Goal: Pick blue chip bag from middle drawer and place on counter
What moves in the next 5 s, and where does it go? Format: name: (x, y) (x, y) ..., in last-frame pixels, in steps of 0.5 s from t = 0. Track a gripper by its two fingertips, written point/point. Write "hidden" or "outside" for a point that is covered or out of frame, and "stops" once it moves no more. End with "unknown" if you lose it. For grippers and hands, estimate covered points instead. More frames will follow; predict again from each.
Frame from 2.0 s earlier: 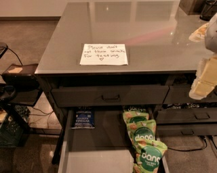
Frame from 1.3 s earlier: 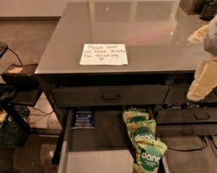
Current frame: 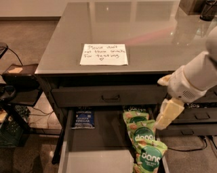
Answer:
robot gripper: (158, 82)/(156, 127) (152, 90)/(151, 133) (148, 98)/(147, 139) (138, 105)/(136, 144) (132, 107)/(127, 145) (129, 107)/(123, 144) (122, 106)/(114, 141) (120, 104)/(110, 138) (120, 107)/(110, 140) (118, 112)/(109, 143) (113, 114)/(104, 145)

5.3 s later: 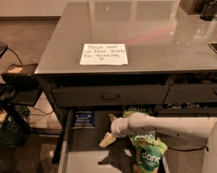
robot gripper: (109, 115)/(100, 146) (103, 113)/(94, 144) (96, 113)/(87, 144) (90, 114)/(83, 139) (87, 116)/(82, 133) (86, 117)/(82, 131) (86, 116)/(80, 132) (86, 115)/(81, 131) (87, 114)/(81, 129) (88, 114)/(83, 127) (87, 117)/(84, 124)

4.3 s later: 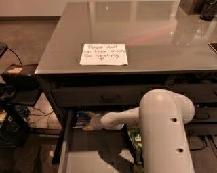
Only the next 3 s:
blue chip bag: (84, 117) (84, 117) (86, 116) (90, 117) (95, 120) (99, 123) (100, 123)
robot gripper: (88, 114)/(82, 128) (87, 116)/(84, 125) (87, 119)/(86, 124) (91, 119)/(89, 123) (97, 122)/(95, 126) (103, 125)/(101, 130) (104, 126)/(102, 131)

